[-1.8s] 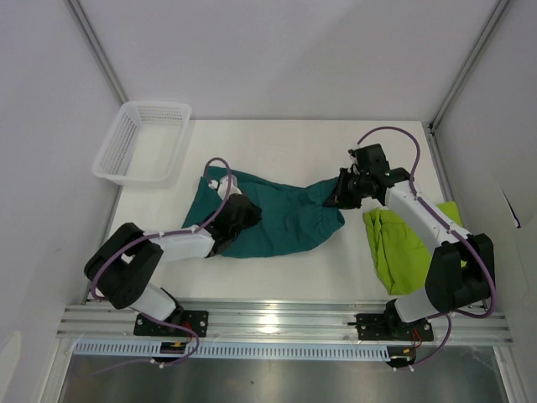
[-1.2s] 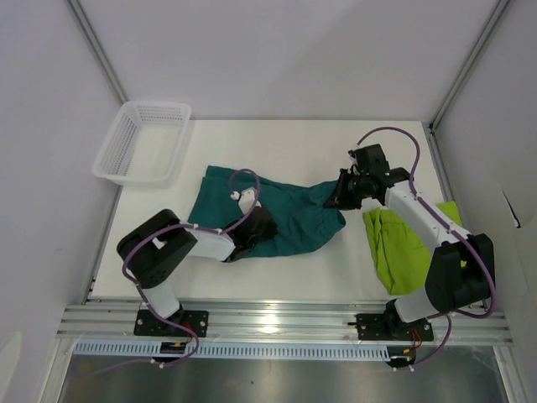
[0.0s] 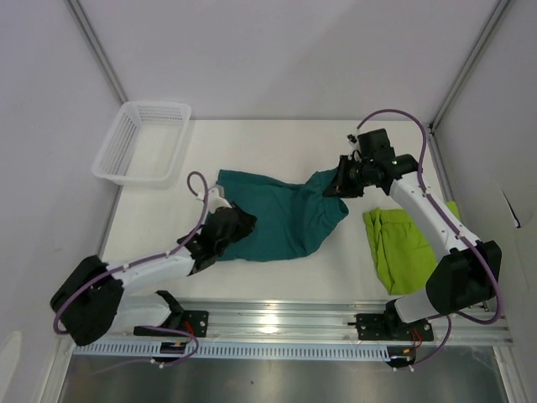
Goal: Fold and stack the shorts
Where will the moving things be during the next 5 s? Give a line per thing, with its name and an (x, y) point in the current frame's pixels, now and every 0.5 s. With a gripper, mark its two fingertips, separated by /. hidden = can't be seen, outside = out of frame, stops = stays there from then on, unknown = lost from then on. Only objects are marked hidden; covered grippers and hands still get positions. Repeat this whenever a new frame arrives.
robot's left gripper: (250, 219)/(254, 217) (191, 231)/(205, 218) (198, 236)/(211, 226) (219, 235)/(224, 232) (224, 239)/(229, 237) (224, 241)/(228, 239) (225, 240)/(228, 238) (225, 240)/(228, 239) (226, 240)/(228, 239) (224, 243)/(227, 242) (208, 239)/(221, 232)
robot's right gripper: (327, 195)/(327, 195) (328, 196)/(328, 196) (328, 193)/(328, 193) (324, 188)/(324, 188) (309, 189)/(309, 189) (292, 191)/(292, 191) (274, 197)/(274, 197) (261, 202)/(261, 202) (241, 212)/(254, 211) (235, 201)/(246, 204) (241, 200)/(247, 202)

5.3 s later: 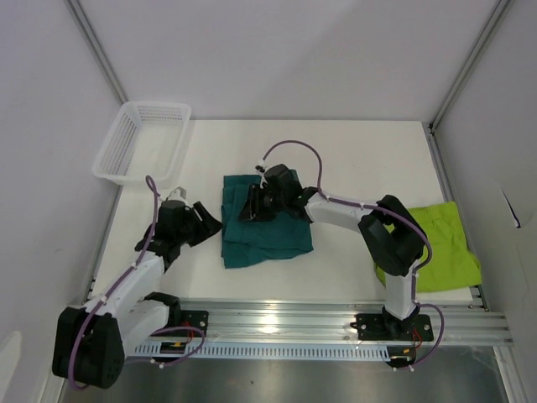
teal shorts: (265, 220) (264, 222) (267, 225) (270, 226) (270, 227) (271, 229) (268, 233) (264, 236) (260, 239) stops
robot's left gripper: (208, 233)/(221, 225) (223, 224)/(229, 220) (227, 215)/(230, 214) (231, 218)/(231, 218) (232, 217)/(232, 217) (232, 217)/(232, 217) (232, 218)/(232, 218) (232, 218)/(232, 218) (229, 218)/(237, 213) (219, 222)/(234, 212) (213, 231)/(228, 224)
robot's right gripper: (239, 219)/(246, 220) (242, 242)/(246, 241) (246, 235)/(257, 232) (237, 210)/(258, 208) (244, 213)/(255, 211) (248, 220)/(255, 219) (244, 234)/(252, 232) (239, 234)/(248, 232) (235, 234)/(245, 232) (237, 233)/(246, 232) (238, 230)/(247, 229)

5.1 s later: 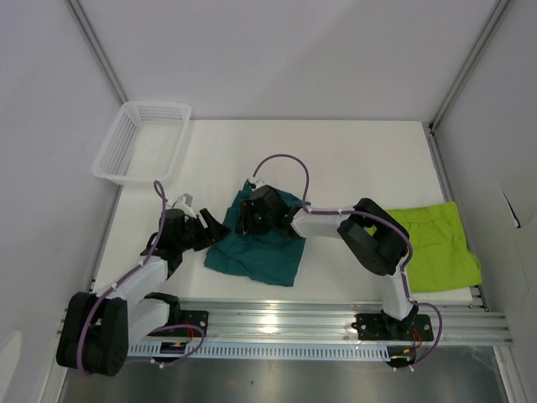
teal shorts: (258, 237) (268, 230) (276, 228) (275, 228) (271, 228) (271, 228) (271, 228) (271, 228) (266, 231) (267, 228) (259, 234)
robot's left gripper: (214, 237)/(229, 230) (225, 237)/(225, 237) (235, 245)/(235, 245) (242, 250)/(242, 250) (224, 235)/(226, 234) (217, 238)/(224, 233) (218, 234)/(228, 228) (215, 247)/(231, 237) (215, 250)/(231, 239) (216, 249)/(232, 238) (212, 251)/(229, 240)
robot's right gripper: (238, 230)/(247, 229) (241, 224)/(256, 224) (249, 218)/(257, 218) (247, 223)/(248, 223) (247, 225)/(250, 225) (242, 223)/(257, 222) (263, 194)/(285, 193) (295, 185)/(316, 186) (292, 193)/(292, 193) (324, 210)/(325, 211) (302, 242)/(326, 249)

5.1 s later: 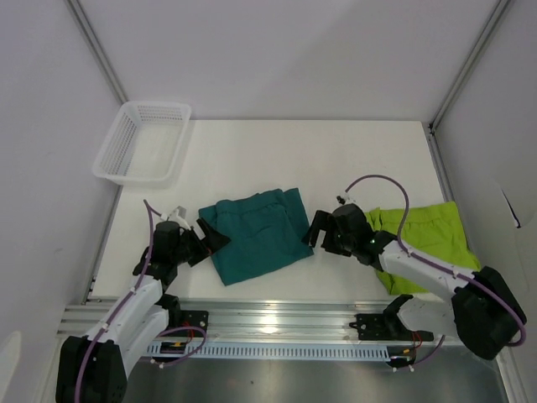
teal shorts: (258, 234) (258, 234) (259, 233) (261, 232) (265, 233) (267, 232) (268, 231) (297, 230) (367, 229) (409, 234) (428, 232)
robot's left gripper: (211, 251)/(229, 240) (210, 244)/(229, 233) (215, 240)/(232, 229) (224, 239)/(230, 236) (228, 232)/(243, 226) (226, 232)/(243, 225) (237, 232)/(239, 231) (257, 236)/(257, 236) (327, 230)/(327, 230) (376, 239)/(376, 239) (400, 232)/(400, 232)
robot's right gripper: (303, 240)/(327, 246) (287, 231)/(309, 232) (288, 222)/(300, 223) (293, 223)/(294, 223) (288, 229)/(309, 230) (297, 225)/(315, 228) (298, 230)/(301, 231) (323, 222)/(323, 222) (395, 215)/(395, 215) (443, 225)/(443, 225) (466, 219)/(466, 219)

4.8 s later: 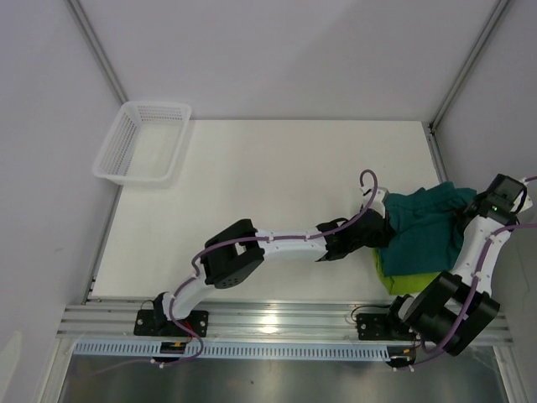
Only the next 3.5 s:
teal shorts: (426, 230) (431, 238) (429, 243) (426, 248) stops
robot's left gripper: (394, 233)/(394, 233) (400, 245)/(400, 245) (372, 251)/(399, 257) (335, 230)/(361, 231) (307, 233)/(331, 233) (287, 232)/(311, 233) (224, 214)/(252, 213) (195, 230)/(224, 228)
robot's right gripper: (461, 220)/(461, 220) (464, 222)/(464, 223) (471, 216)/(482, 238) (429, 187)/(439, 209) (388, 198)/(390, 213) (382, 207)/(384, 223) (347, 187)/(368, 189) (318, 222)/(343, 215)

